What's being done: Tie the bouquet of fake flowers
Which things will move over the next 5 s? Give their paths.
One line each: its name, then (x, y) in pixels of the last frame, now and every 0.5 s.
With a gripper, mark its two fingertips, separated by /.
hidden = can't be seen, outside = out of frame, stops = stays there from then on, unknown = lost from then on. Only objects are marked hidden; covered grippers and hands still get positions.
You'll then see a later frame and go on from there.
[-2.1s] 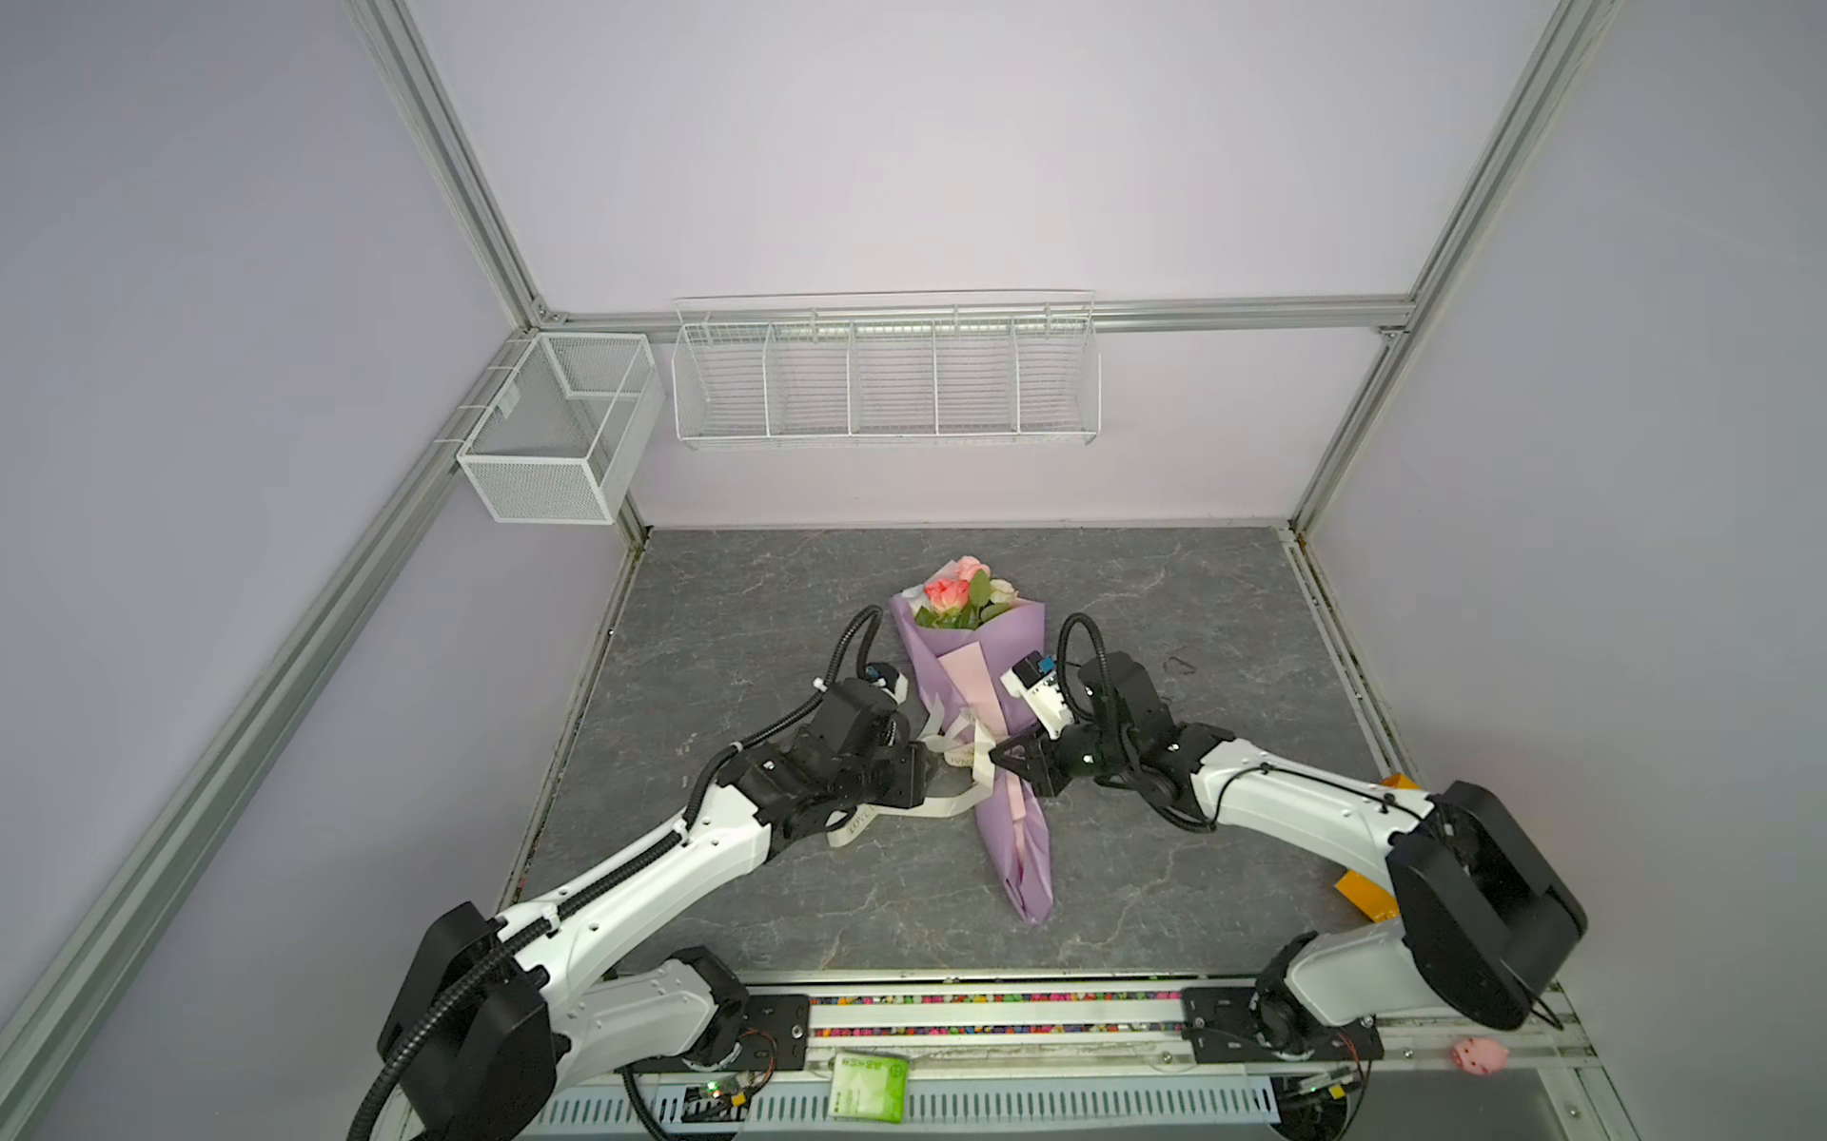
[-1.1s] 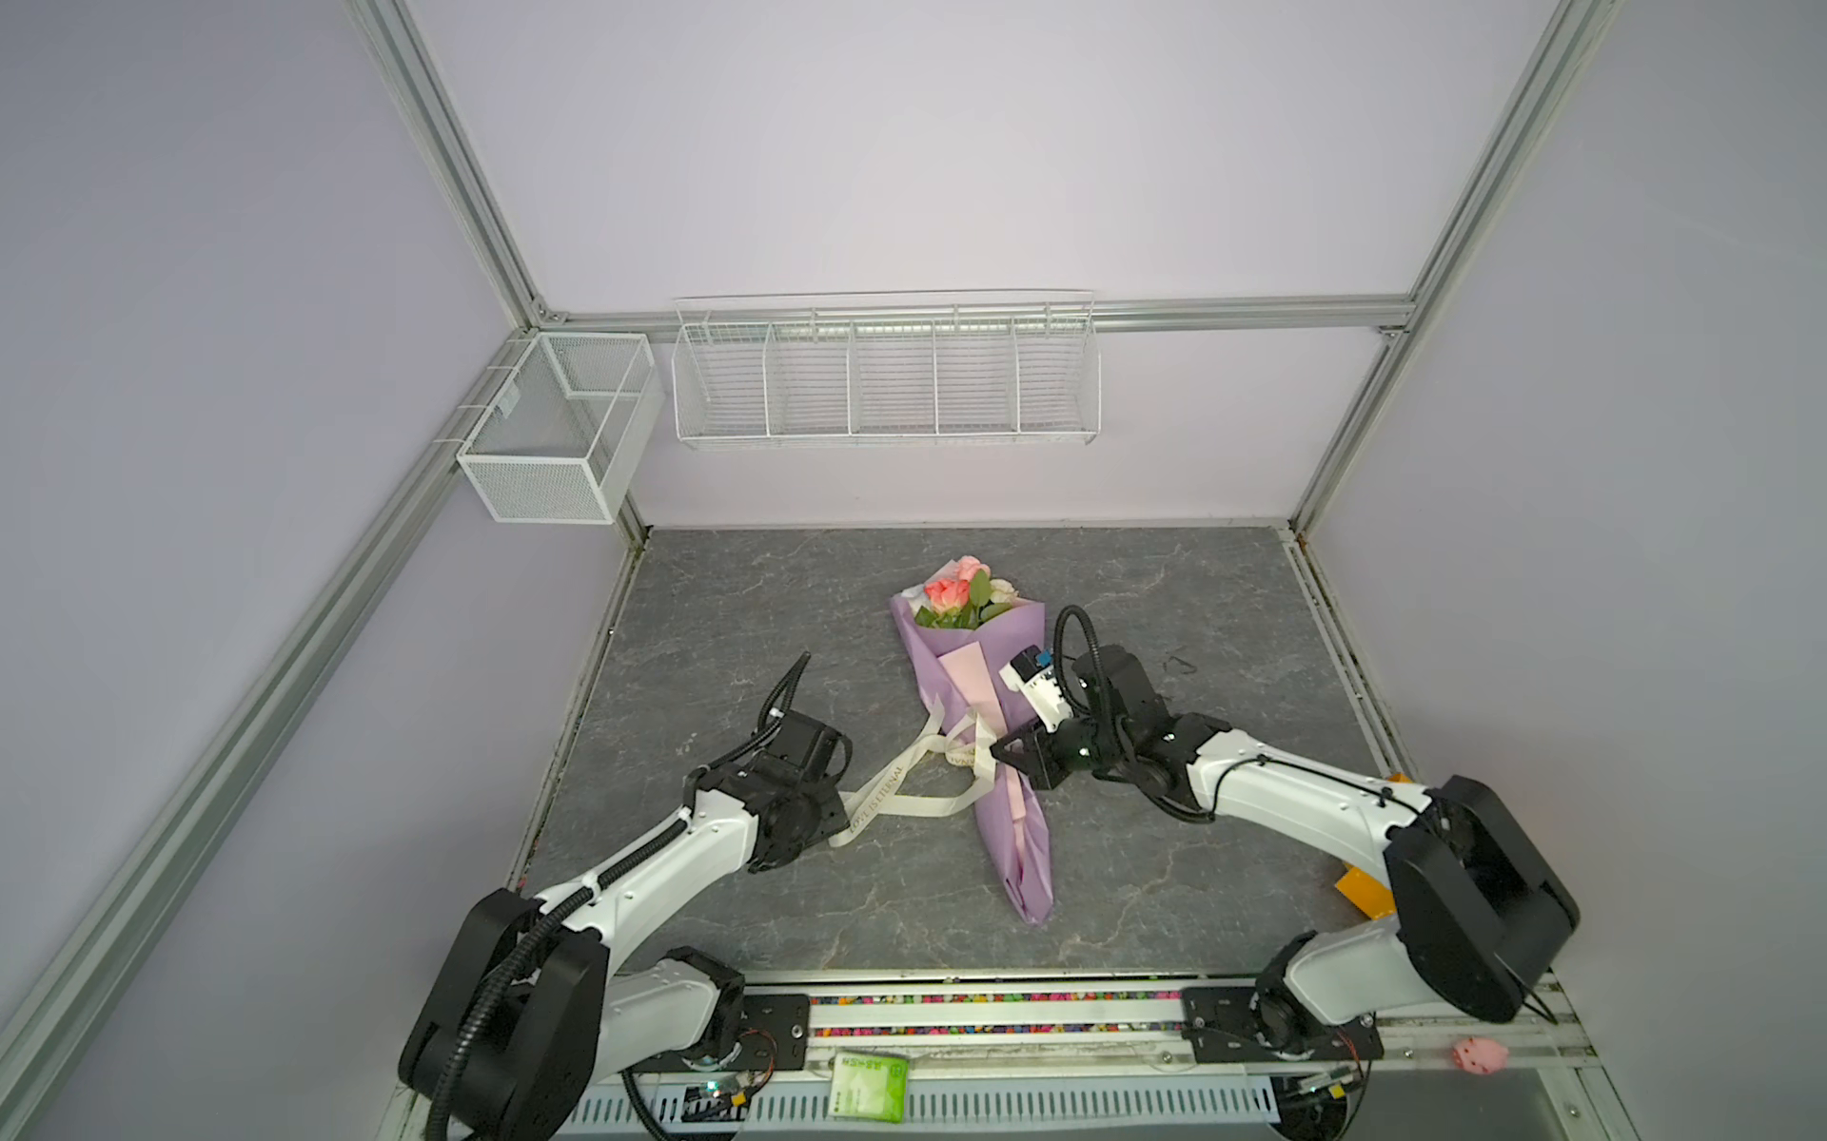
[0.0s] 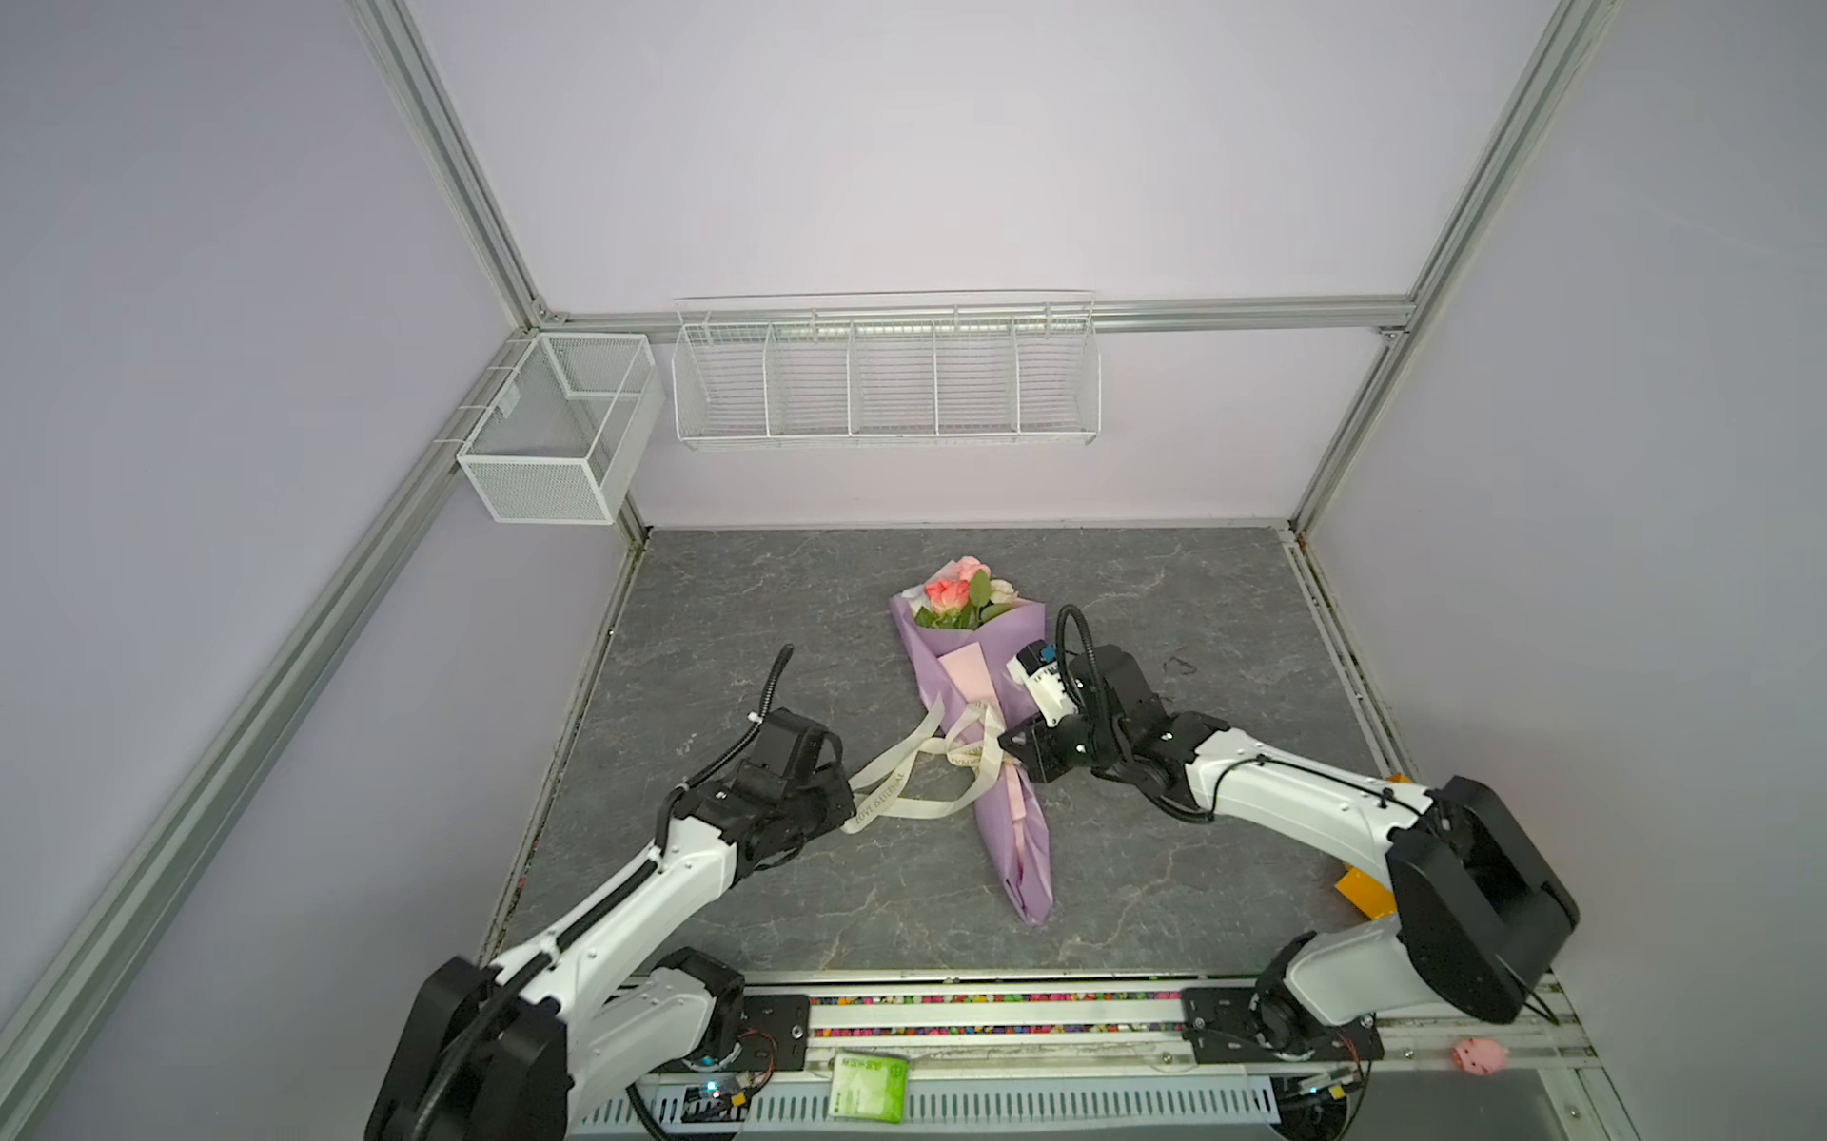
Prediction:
cream ribbon: (933, 776) (936, 767) (985, 767) (993, 774) stops
left gripper: (856, 807)/(848, 822) (896, 747)/(894, 773) (1062, 796)/(1048, 813) (1020, 771)/(1010, 791) (979, 747)/(972, 769) (984, 726)/(976, 753) (990, 717)/(979, 741) (988, 716)/(977, 734) (977, 728)/(968, 741) (965, 737)/(957, 749) (944, 747)/(934, 765)
right gripper: (999, 739)/(1005, 750) (1002, 730)/(1008, 742) (1033, 730)/(1039, 745) (1022, 722)/(1027, 739) (1010, 715)/(1016, 734) (994, 718)/(1002, 740) (979, 730)/(992, 748) (983, 740)/(993, 755) (1061, 765)/(1074, 785) (1112, 783)/(1123, 799) (1136, 774)/(1144, 787)

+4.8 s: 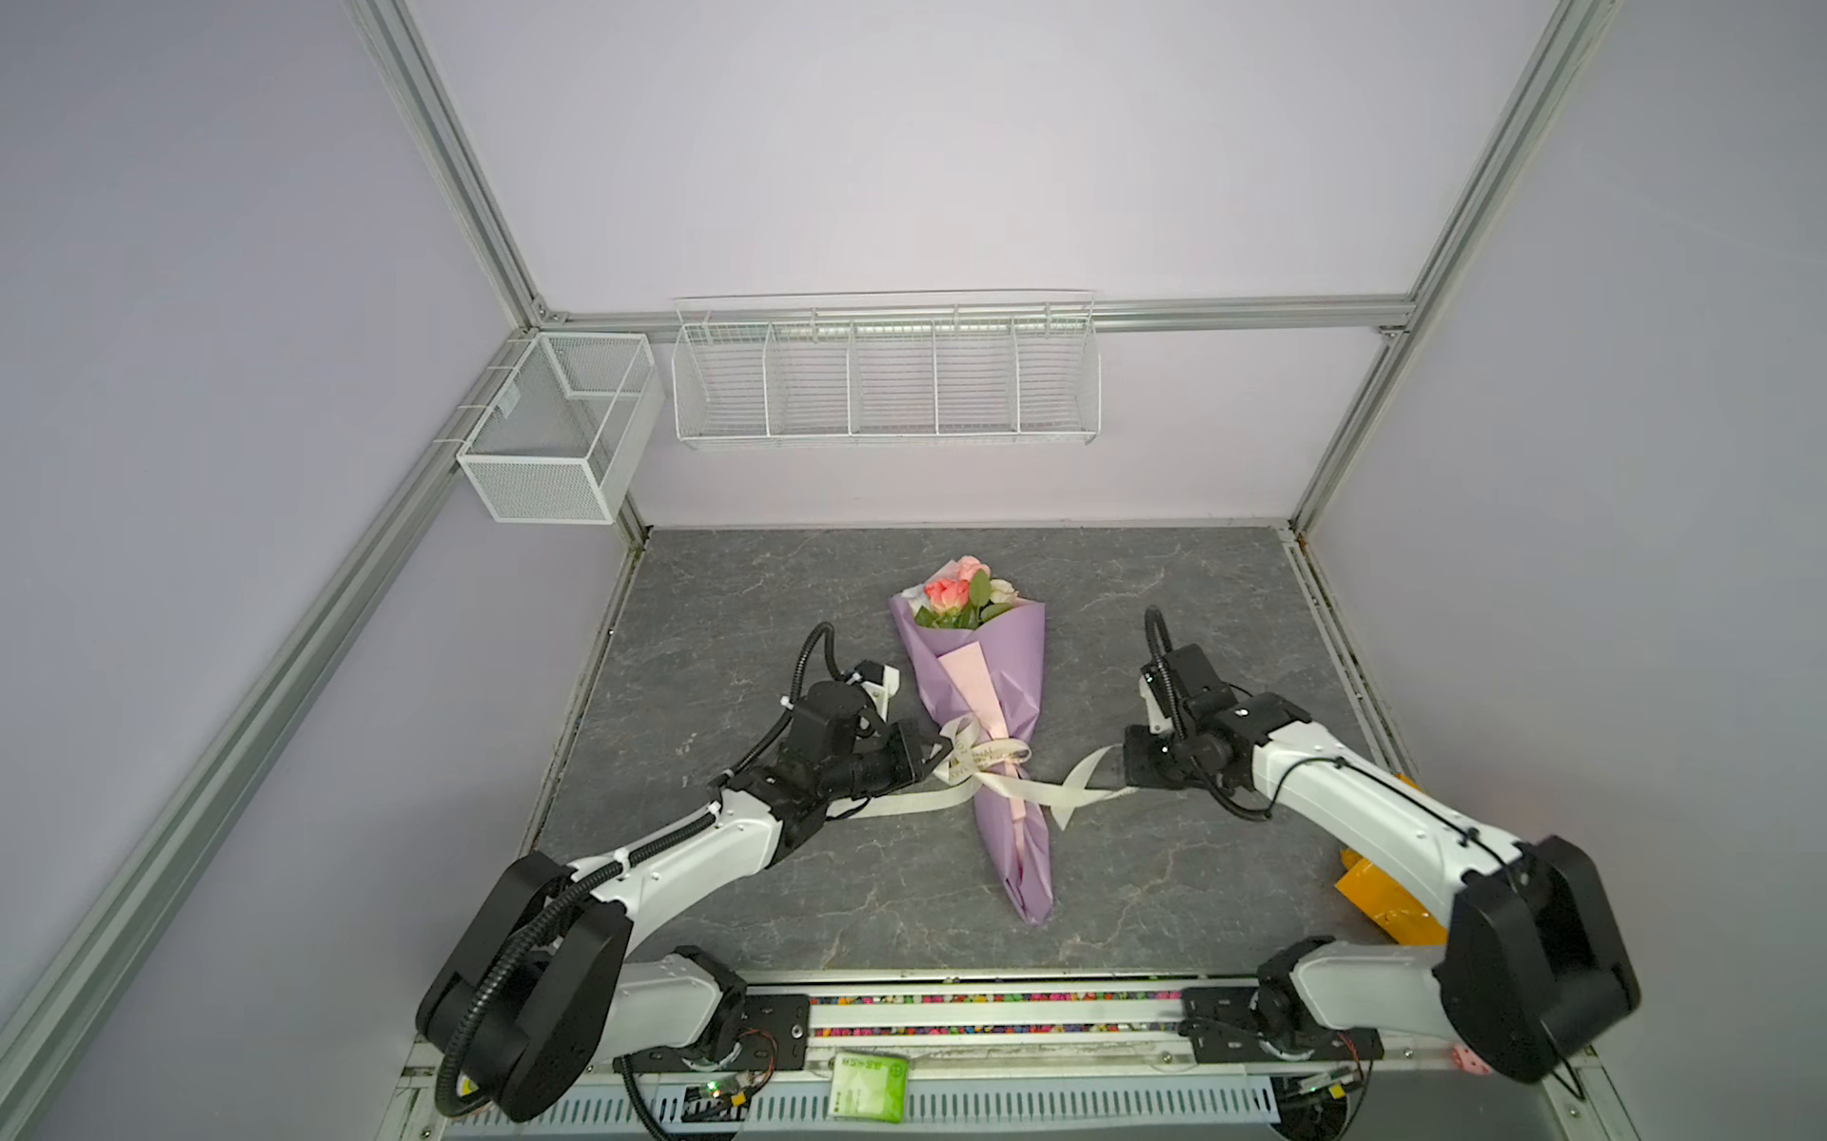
left gripper: (954, 742)/(945, 756) (928, 756)/(918, 779) (941, 756)/(929, 783) (1005, 742)/(991, 763) stops
right gripper: (1128, 776)/(1136, 787) (1149, 771)/(1156, 787) (1160, 766)/(1166, 785) (1155, 760)/(1161, 780) (1153, 759)/(1159, 779) (1153, 757)/(1159, 777) (1153, 756)/(1159, 776) (1152, 756)/(1157, 776) (1149, 754)/(1156, 774) (1147, 741)/(1154, 760) (1145, 722)/(1150, 739)

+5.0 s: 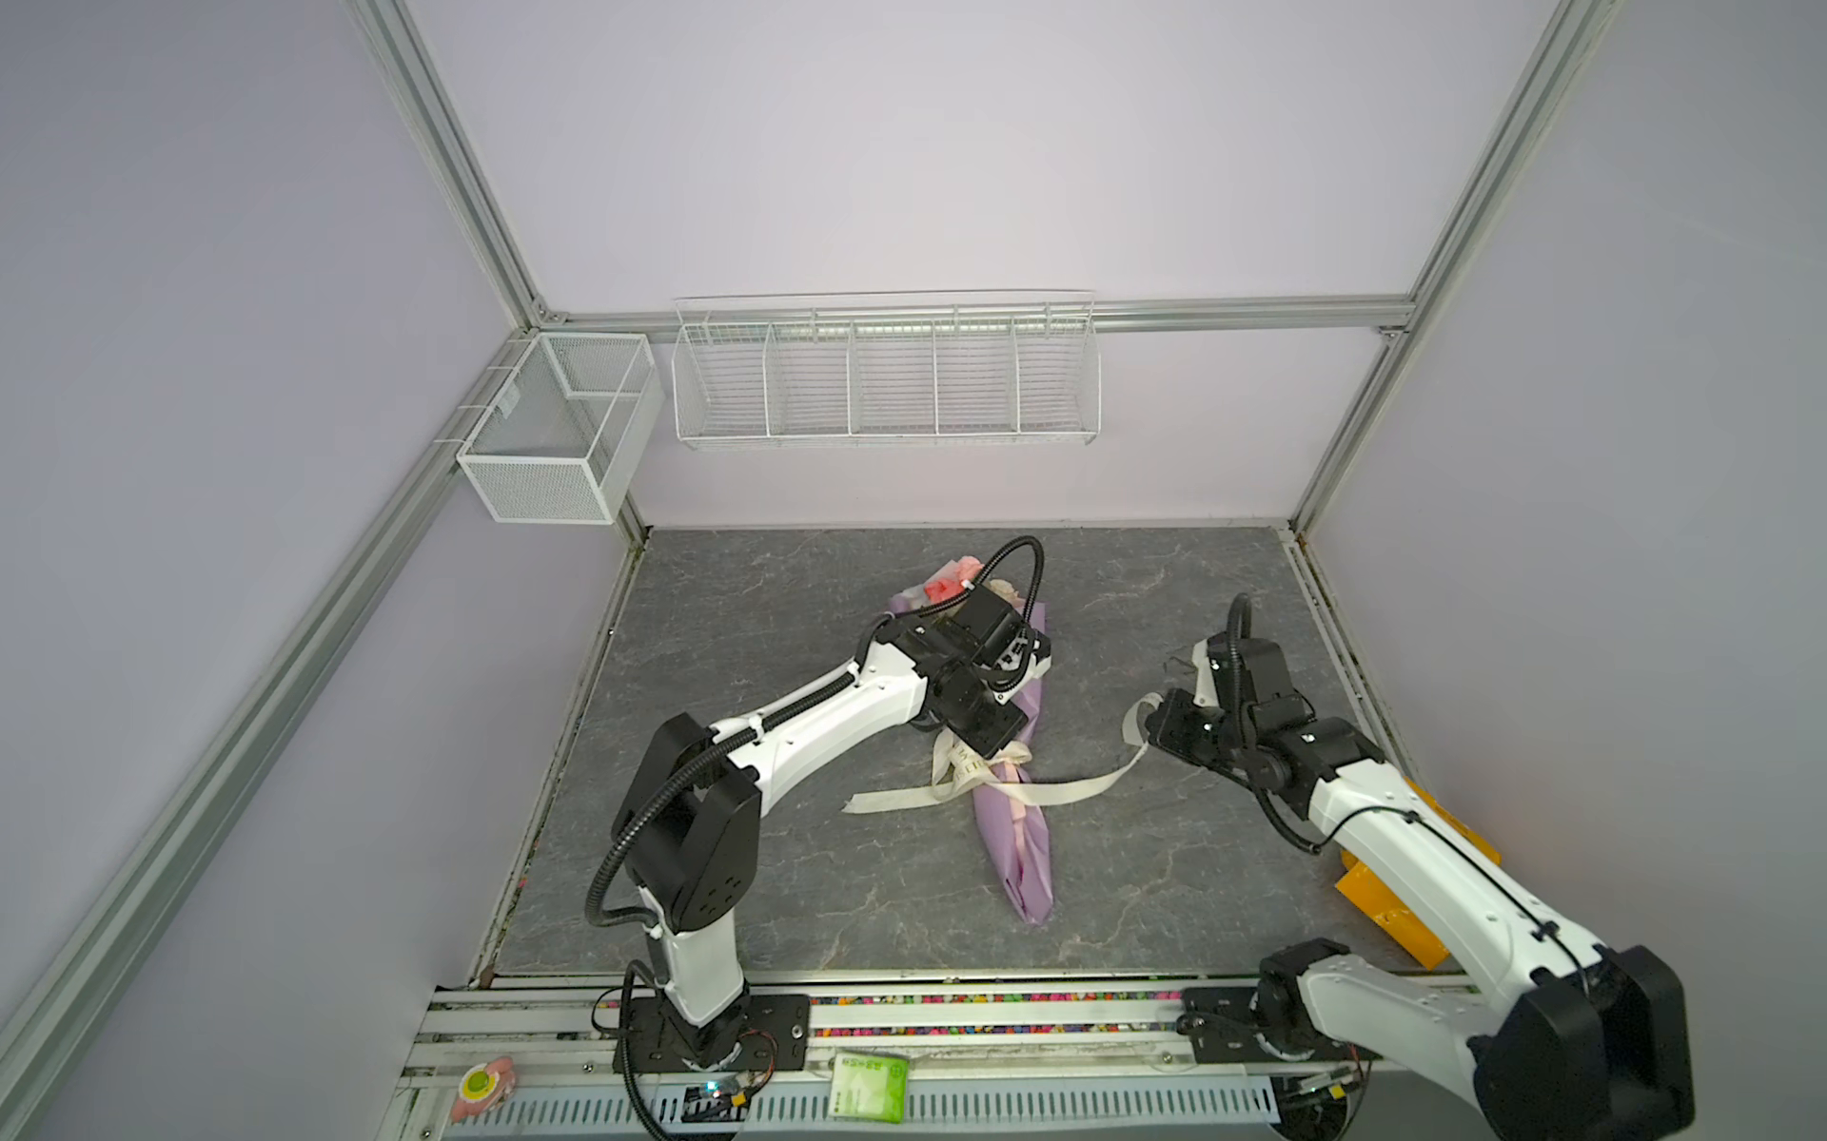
right gripper: (1145, 722)/(1150, 739) (1139, 711)/(1146, 729) (1136, 707)/(1145, 725) (1133, 701)/(1141, 718) (1122, 682)/(1130, 701) (1095, 697)/(1104, 716) (1060, 737)/(1071, 755) (1036, 758)/(1047, 775) (1022, 754)/(1032, 772) stops

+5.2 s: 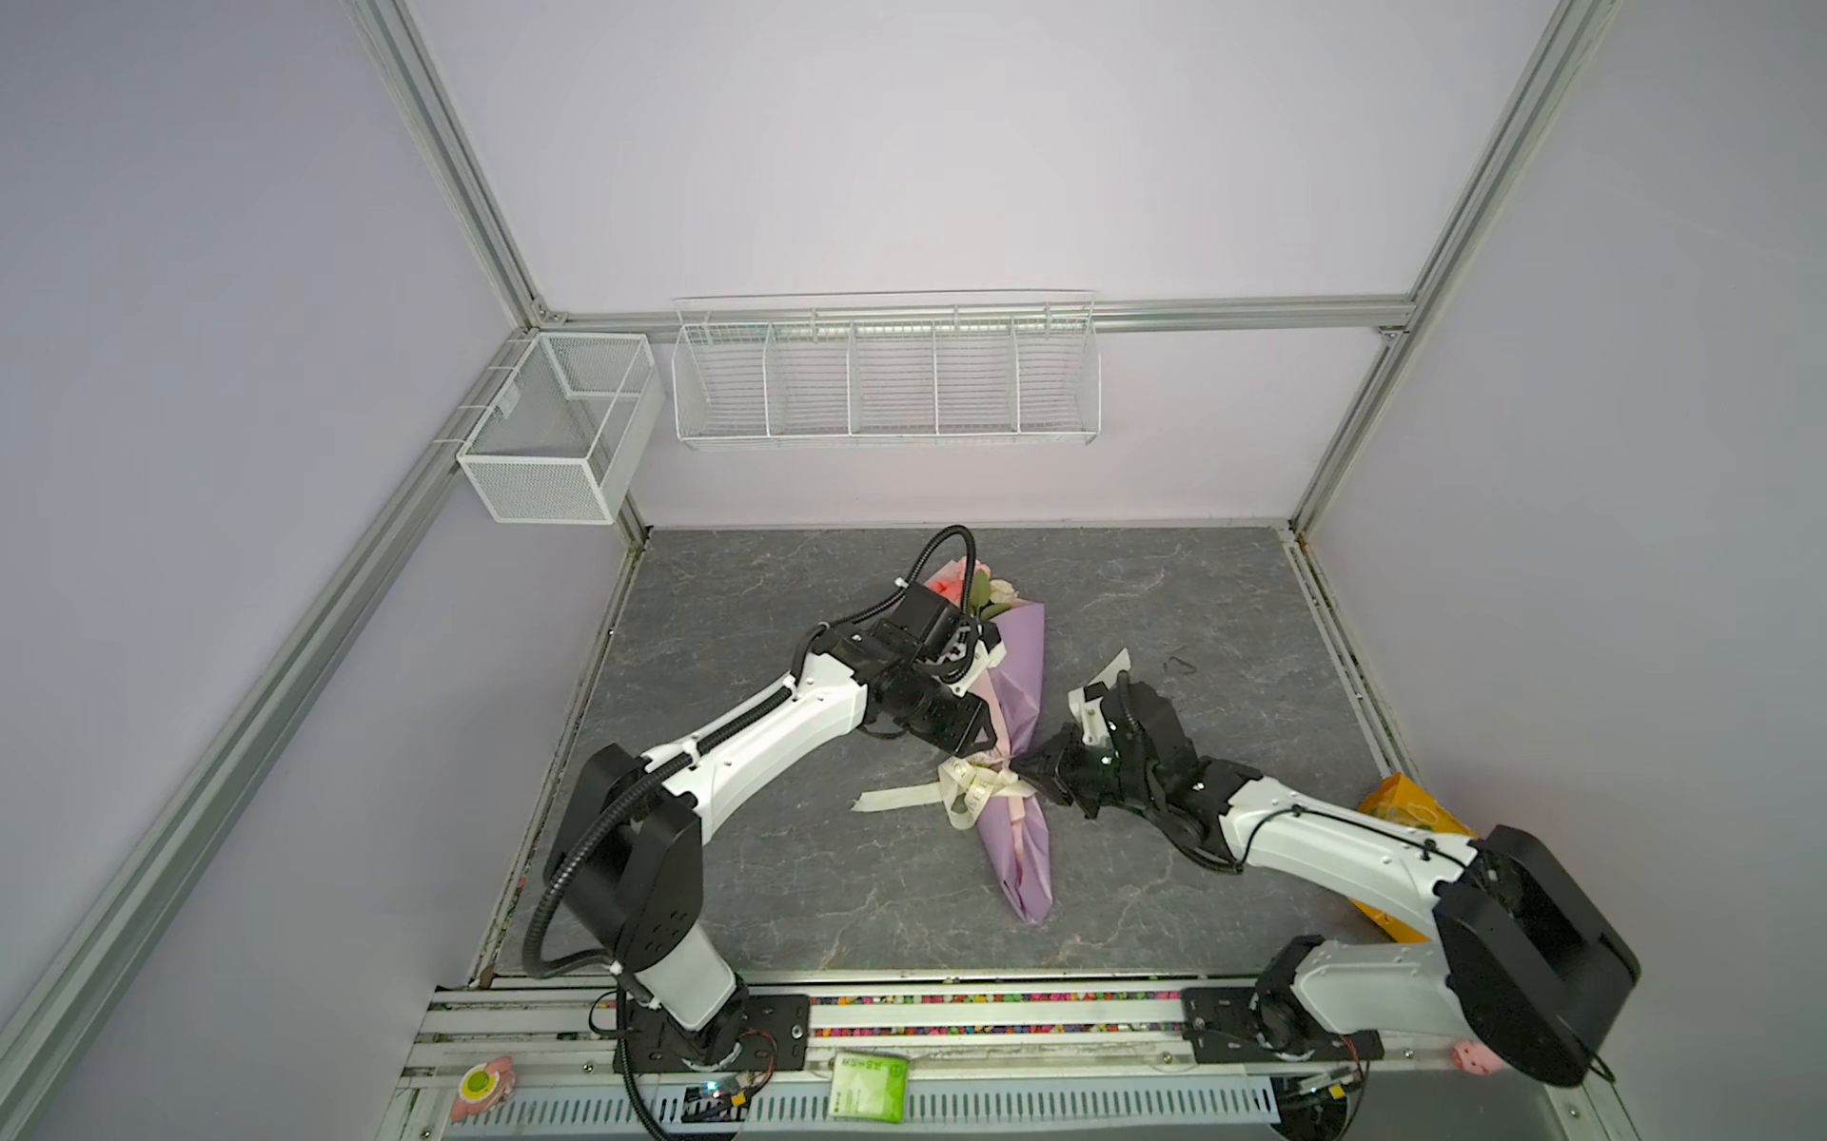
left gripper: (993, 739)/(979, 753) (1000, 760)/(986, 772) (1008, 779)/(993, 790) (1016, 784)/(1002, 795) (1016, 776)/(1002, 787) (1014, 768)/(1000, 779) (1016, 762)/(1002, 773) (1016, 759)/(1002, 770) (1016, 756)/(1002, 767) (1000, 756)/(985, 770) (971, 797)/(961, 816)

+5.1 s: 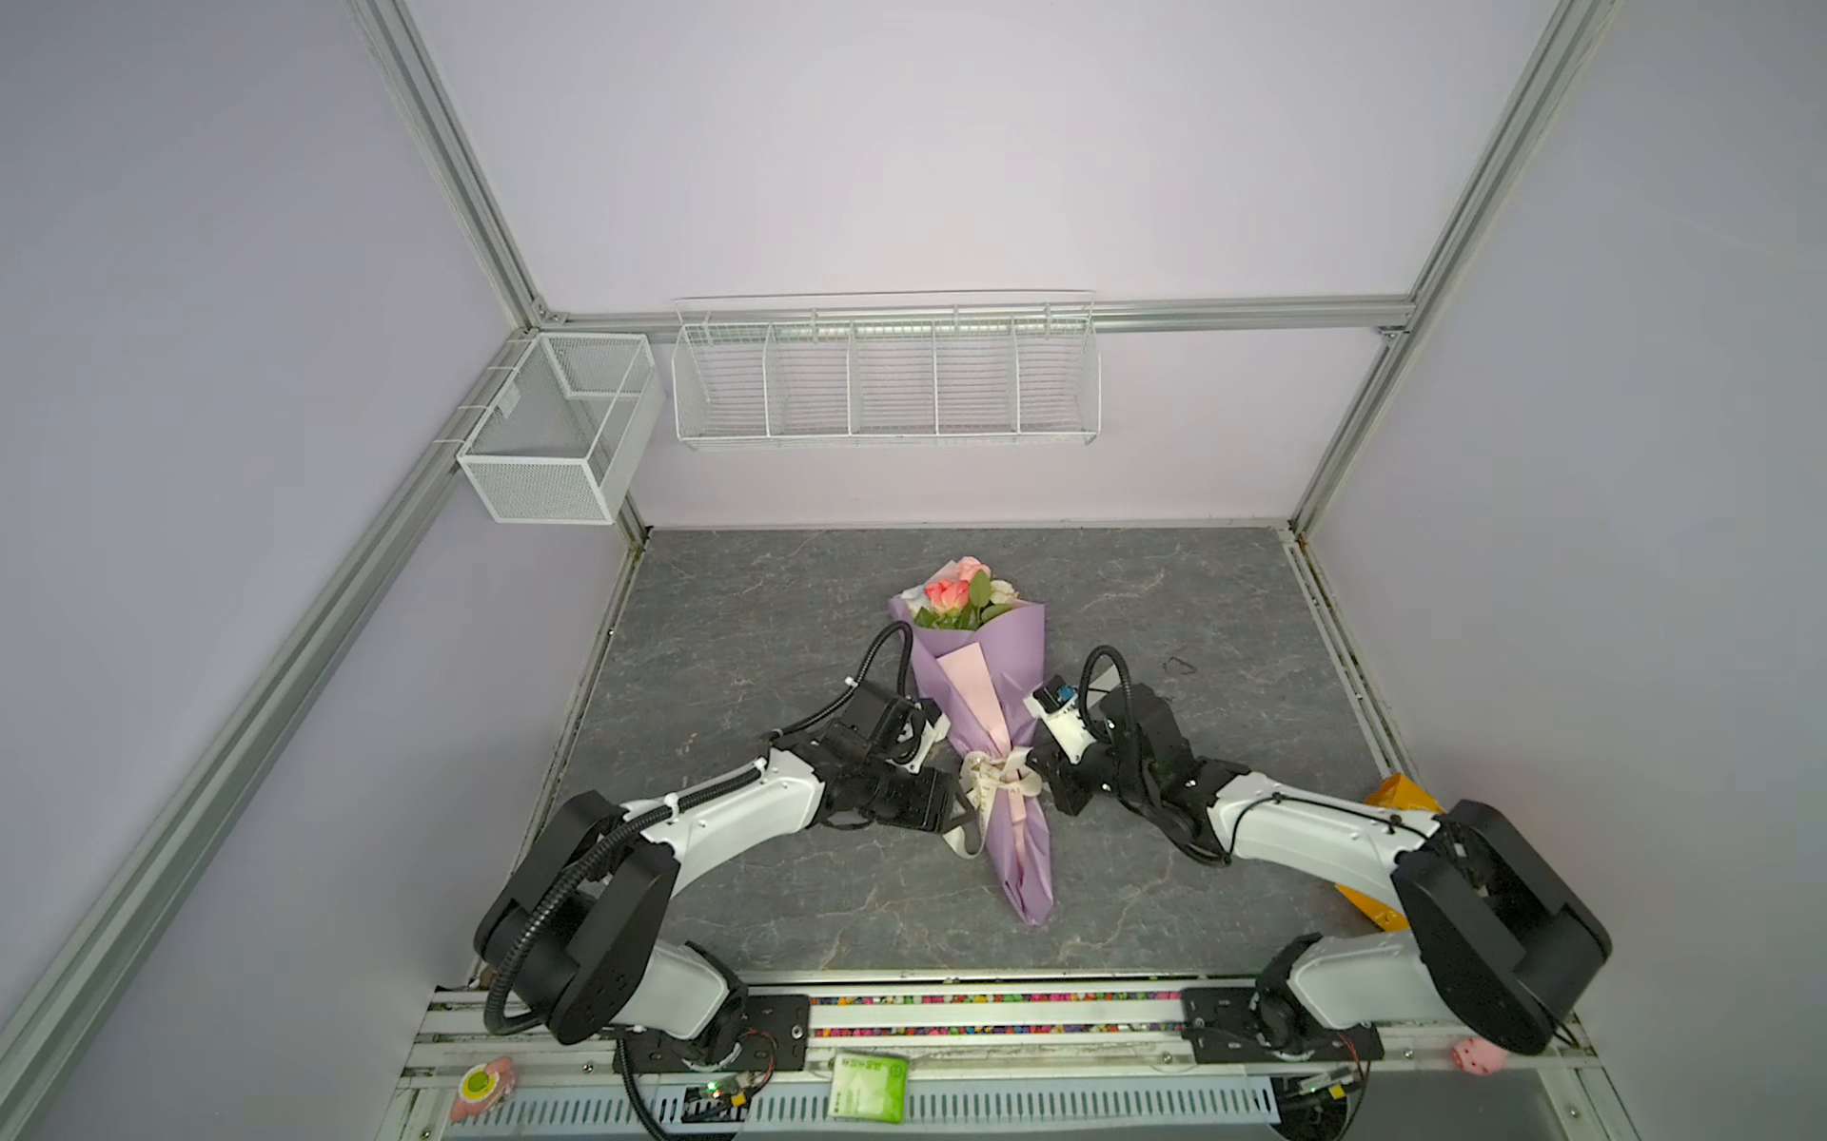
left gripper: (965, 807)/(956, 827) (963, 807)/(954, 825) (943, 802)/(935, 818) (919, 794)/(913, 809) (898, 794)/(892, 806) (880, 799)/(874, 810) stops
right gripper: (1028, 756)/(1039, 770) (1030, 749)/(1041, 765) (1051, 745)/(1060, 764) (1076, 743)/(1083, 762) (1092, 744)/(1097, 763) (1100, 754)/(1103, 768) (1105, 756)/(1108, 770) (1105, 756)/(1108, 770) (1105, 756)/(1108, 770) (1105, 756)/(1108, 770) (1077, 739)/(1086, 758)

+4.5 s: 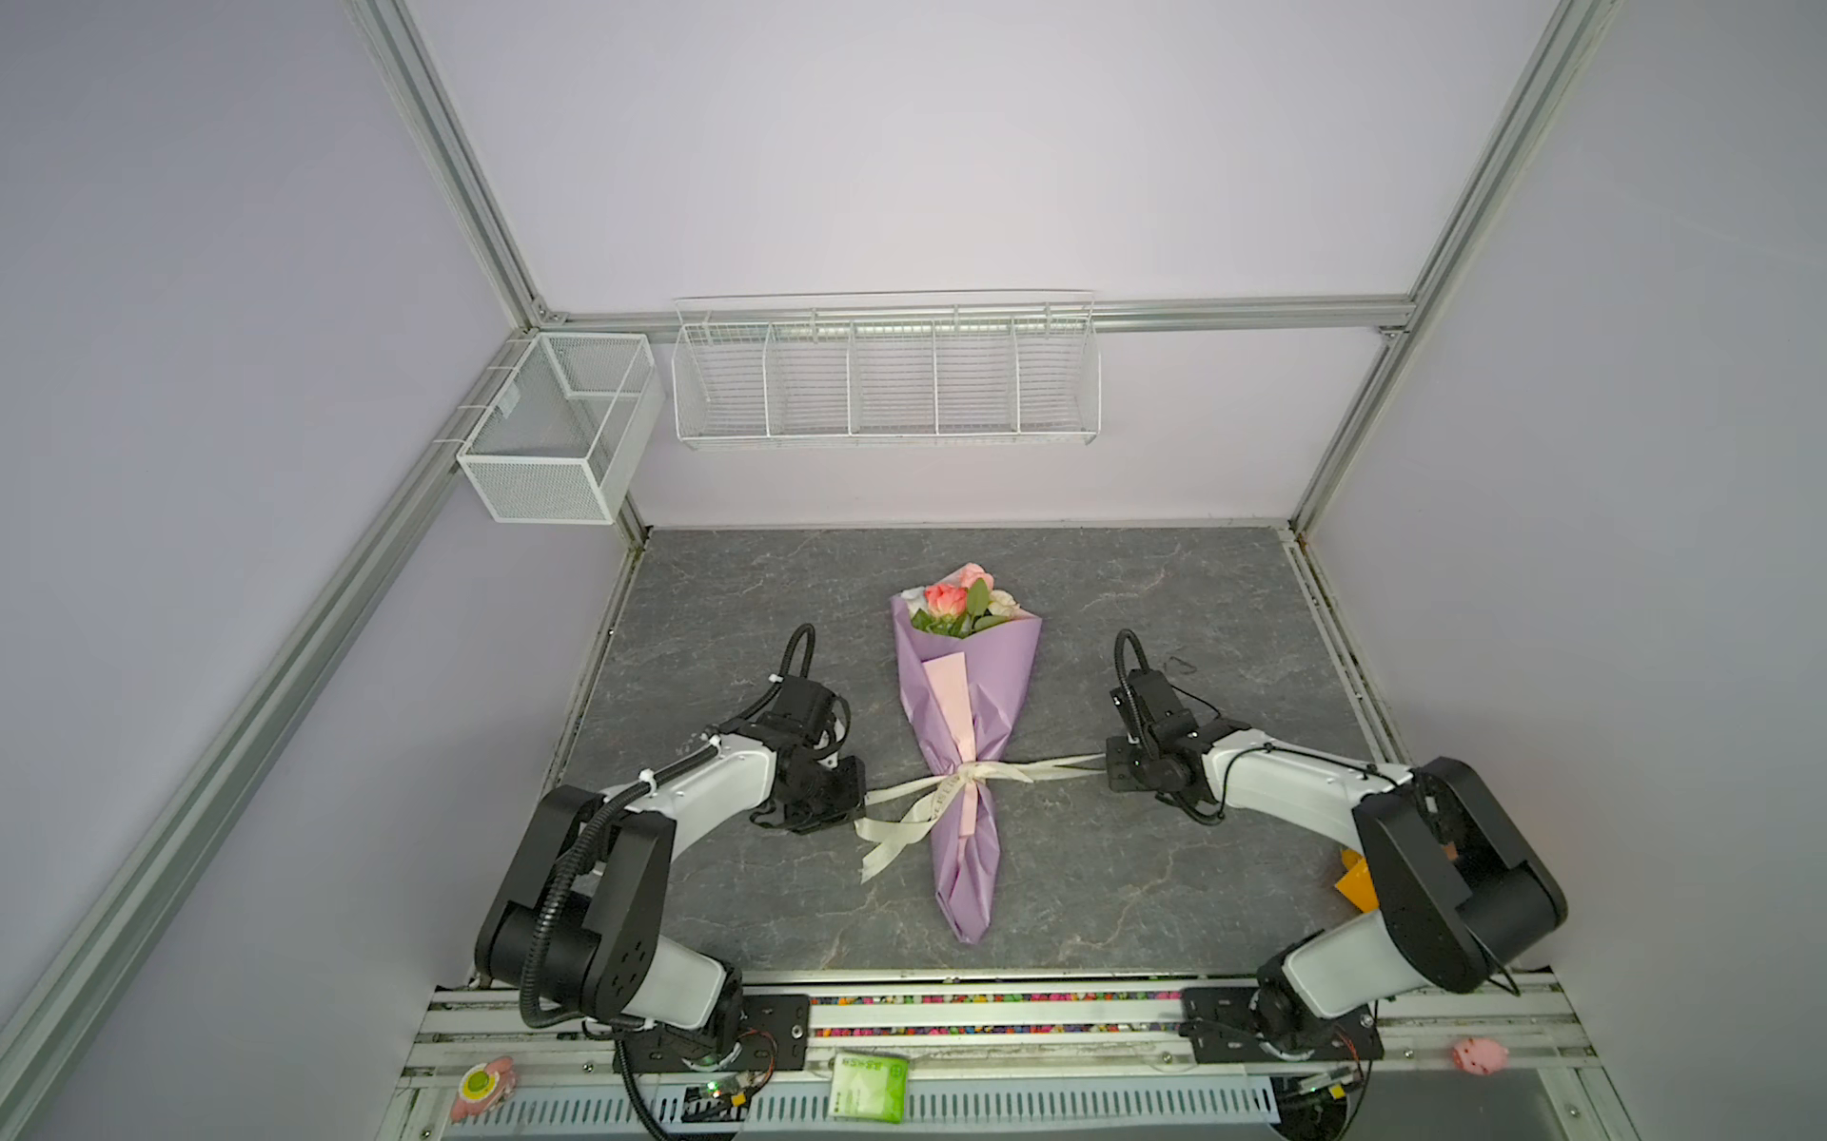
right gripper: (1105, 756)/(1108, 770) (1077, 739)/(1086, 758) (1050, 723)/(1065, 746) (991, 745)/(1008, 769) (963, 770)/(978, 789) (951, 752)/(967, 771) (935, 778)/(952, 793) (972, 784)/(988, 794) (1042, 750)/(1056, 759) (1063, 764)/(1078, 773) (1055, 770)/(1070, 780)

